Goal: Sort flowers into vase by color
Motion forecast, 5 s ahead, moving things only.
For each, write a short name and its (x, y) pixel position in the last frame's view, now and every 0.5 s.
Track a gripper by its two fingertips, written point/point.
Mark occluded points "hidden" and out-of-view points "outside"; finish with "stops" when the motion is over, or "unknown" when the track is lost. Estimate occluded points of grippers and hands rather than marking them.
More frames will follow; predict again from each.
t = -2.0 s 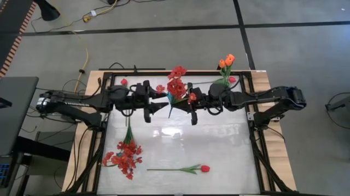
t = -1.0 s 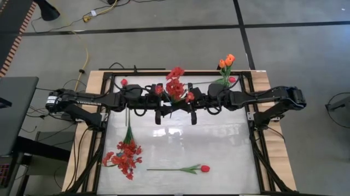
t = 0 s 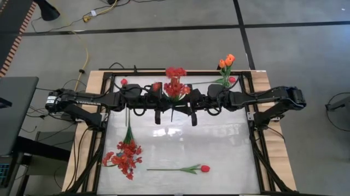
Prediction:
red flower bouquet: (173, 92) (153, 90) (129, 102) (110, 117) (107, 129) (109, 137) (111, 140) (114, 142) (112, 141) (111, 138) (111, 135)
robot's left gripper: (180, 103)/(180, 104) (165, 98)/(165, 98) (133, 116)/(133, 116) (120, 138)/(119, 138) (117, 149)/(117, 149) (118, 153)/(118, 153) (120, 154)/(120, 154) (122, 154)/(122, 154) (121, 153)/(121, 153) (122, 154)/(122, 154) (120, 148)/(120, 148)
robot's right gripper: (172, 108)/(172, 104) (174, 111)/(173, 99) (174, 117)/(173, 105) (171, 120)/(172, 109) (171, 119)/(171, 108) (170, 117)/(171, 106) (169, 107)/(170, 97) (169, 104)/(170, 94) stops

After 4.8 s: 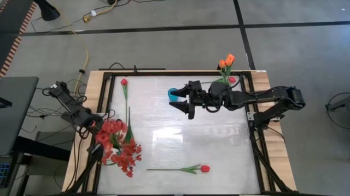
red flower bouquet: (110, 136) (112, 134) (112, 137) (115, 138) (115, 140) (113, 142) (113, 143) (116, 142) (119, 142) stops
robot's left gripper: (120, 149)/(120, 149) (120, 149)/(120, 149) (121, 150)/(121, 150) (120, 152)/(120, 152) (126, 146)/(124, 148) (124, 149)/(121, 153) (122, 144)/(119, 148) (120, 140)/(115, 147) (117, 136)/(114, 142) (111, 139)/(111, 143) (119, 127)/(120, 128)
robot's right gripper: (169, 103)/(170, 93) (169, 103)/(170, 94) (169, 104)/(170, 94) (169, 103)/(170, 94) (169, 103)/(170, 94) (170, 105)/(170, 96) (170, 108)/(170, 98) (170, 110)/(170, 100) (171, 115)/(170, 103) (172, 121)/(170, 109) (173, 123)/(171, 110)

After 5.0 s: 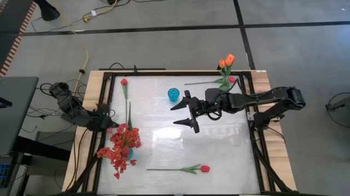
red flower bouquet: (129, 133) (129, 133) (129, 133) (129, 133) (130, 133) (131, 131) (136, 116) (143, 101) (150, 104) (160, 106) (164, 107)
robot's left gripper: (119, 126)/(121, 127) (125, 119)/(128, 119) (128, 121)/(132, 121) (127, 122)/(132, 122) (131, 124)/(135, 124) (133, 123)/(134, 123) (139, 106)/(139, 106) (140, 90)/(141, 89) (151, 91)/(151, 91) (164, 91)/(164, 91) (168, 95)/(168, 95)
robot's right gripper: (173, 123)/(171, 110) (175, 123)/(173, 111) (175, 119)/(174, 106) (177, 118)/(176, 107) (177, 117)/(176, 106) (177, 117)/(176, 106) (177, 116)/(176, 104) (176, 110)/(173, 98) (171, 96)/(169, 91) (168, 102)/(165, 98) (164, 105)/(161, 101)

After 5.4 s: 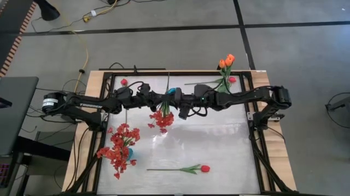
red flower bouquet: (164, 108) (164, 105) (162, 102) (162, 103) (162, 106) (162, 106) (161, 107) (166, 99) (173, 84) (168, 84) (162, 88)
robot's left gripper: (169, 97)/(169, 97) (168, 93)/(168, 92) (167, 90)/(167, 89) (167, 90)/(167, 89) (168, 94)/(168, 94) (168, 95)/(168, 94) (168, 95)/(167, 94) (155, 72)/(153, 74) (155, 80)/(154, 85) (165, 95)/(163, 101) (166, 96)/(165, 102)
robot's right gripper: (163, 101)/(160, 97) (162, 103)/(160, 99) (162, 106)/(160, 100) (162, 108)/(160, 101) (162, 107)/(160, 101) (162, 107)/(161, 103) (161, 108)/(161, 108) (168, 101)/(168, 100) (177, 83)/(177, 82) (167, 87)/(167, 86) (161, 90)/(161, 89)

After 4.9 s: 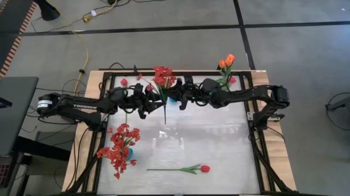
red flower bouquet: (162, 88) (162, 88) (162, 88) (152, 81) (137, 80) (123, 94) (107, 105) (100, 115) (102, 121) (104, 126) (106, 131)
robot's left gripper: (166, 97)/(164, 103) (166, 97)/(165, 102) (165, 99)/(165, 99) (162, 95)/(162, 95) (145, 91)/(145, 91) (129, 107)/(129, 107) (112, 113)/(112, 113) (109, 127)/(109, 127) (112, 130)/(112, 130) (112, 137)/(112, 137) (114, 140)/(114, 140)
robot's right gripper: (161, 90)/(161, 89) (161, 90)/(161, 89) (160, 92)/(160, 90) (162, 91)/(162, 85) (167, 96)/(165, 89) (167, 103)/(164, 96) (165, 110)/(163, 103) (164, 108)/(163, 101) (164, 106)/(163, 100) (164, 104)/(163, 99) (164, 101)/(164, 98)

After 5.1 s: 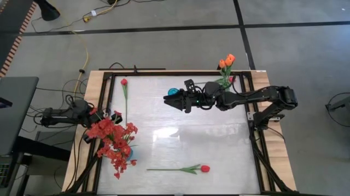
red flower bouquet: (106, 131) (107, 133) (109, 134) (110, 136) (110, 135) (111, 135) (116, 133) stops
red flower bouquet: (117, 160) (115, 160) (113, 160) stops
robot's left gripper: (114, 141)/(114, 141) (115, 145)/(115, 145) (115, 145)/(115, 145) (115, 145)/(115, 145) (114, 145)/(114, 145) (116, 144)/(115, 145) (121, 140)/(116, 144) (120, 143)/(114, 146) (119, 138)/(114, 143) (113, 133)/(109, 137) (110, 133)/(108, 136)
robot's right gripper: (164, 101)/(164, 98) (164, 98)/(164, 96) (165, 95)/(164, 93) (163, 103)/(162, 95) (136, 118)/(134, 110) (126, 116)/(126, 116) (126, 117)/(126, 117) (126, 121)/(126, 121) (126, 123)/(126, 123) (126, 120)/(126, 120) (130, 108)/(130, 107)

